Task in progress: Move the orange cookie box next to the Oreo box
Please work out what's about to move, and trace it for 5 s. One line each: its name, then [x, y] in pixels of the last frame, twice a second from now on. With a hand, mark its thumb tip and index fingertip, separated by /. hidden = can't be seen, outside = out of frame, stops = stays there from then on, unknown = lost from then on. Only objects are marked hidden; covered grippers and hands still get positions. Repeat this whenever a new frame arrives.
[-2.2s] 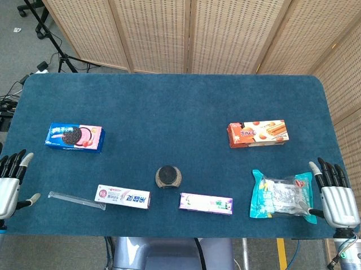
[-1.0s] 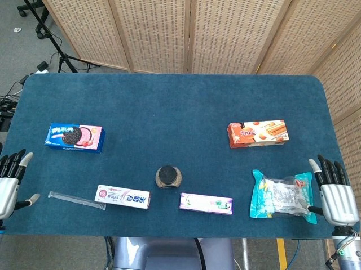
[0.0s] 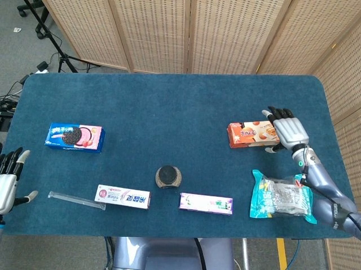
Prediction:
orange cookie box: [258, 134] [258, 134] [258, 134] [258, 134] [259, 135] [254, 129] [242, 124] [214, 128] [202, 134] [198, 139] [199, 139]
left robot hand: [37, 192]/[29, 151] [40, 192]/[32, 151] [42, 193]/[35, 152] [42, 193]/[35, 152] [42, 192]/[35, 152] [42, 192]/[35, 152] [43, 192]/[36, 152] [46, 194]/[40, 154] stops
right robot hand: [266, 150]/[263, 111] [265, 144]/[260, 109] [262, 145]/[259, 112] [261, 147]/[259, 115] [262, 146]/[262, 118] [257, 139]/[258, 112] [246, 135]/[246, 105] [218, 138]/[217, 109] [206, 144]/[204, 115] [203, 148]/[200, 116] [210, 147]/[206, 111]

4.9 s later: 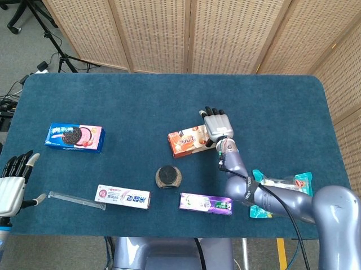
left robot hand: [46, 195]/[39, 154] [47, 196]/[41, 155] [52, 197]/[47, 157] [60, 193]/[57, 152] [80, 168]/[82, 124] [120, 146]/[126, 103] [158, 145]/[167, 106] [178, 153]/[187, 117] [184, 155]/[191, 119] [192, 158]/[196, 123] [190, 160]/[194, 125]
right robot hand: [205, 146]/[200, 112] [229, 148]/[228, 109] [264, 170]/[268, 134] [282, 185]/[289, 150] [283, 184]/[292, 148] [284, 183]/[294, 148] [288, 181]/[300, 146] [295, 178]/[310, 144] [300, 176]/[316, 142] [303, 175]/[320, 142] [306, 174]/[326, 140]

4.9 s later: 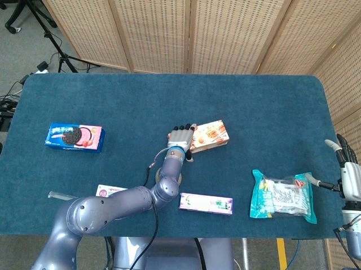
orange cookie box: [199, 139] [196, 135] [187, 125] [173, 128] [160, 132] [149, 138] [139, 139] [134, 142] [131, 144] stops
left robot hand: [192, 161]/[196, 125] [184, 155]/[189, 123] [175, 145]/[180, 113] [157, 146]/[166, 115] [143, 148]/[156, 118] [130, 152]/[146, 124] [121, 154]/[137, 126] [115, 155]/[132, 128] [112, 156]/[130, 129] [111, 154]/[128, 122] [105, 142]/[116, 104]
right robot hand: [306, 174]/[325, 141] [308, 173]/[329, 140] [308, 173]/[327, 140] [306, 174]/[326, 141] [303, 175]/[321, 141] [301, 174]/[319, 141] [300, 174]/[317, 141] stops

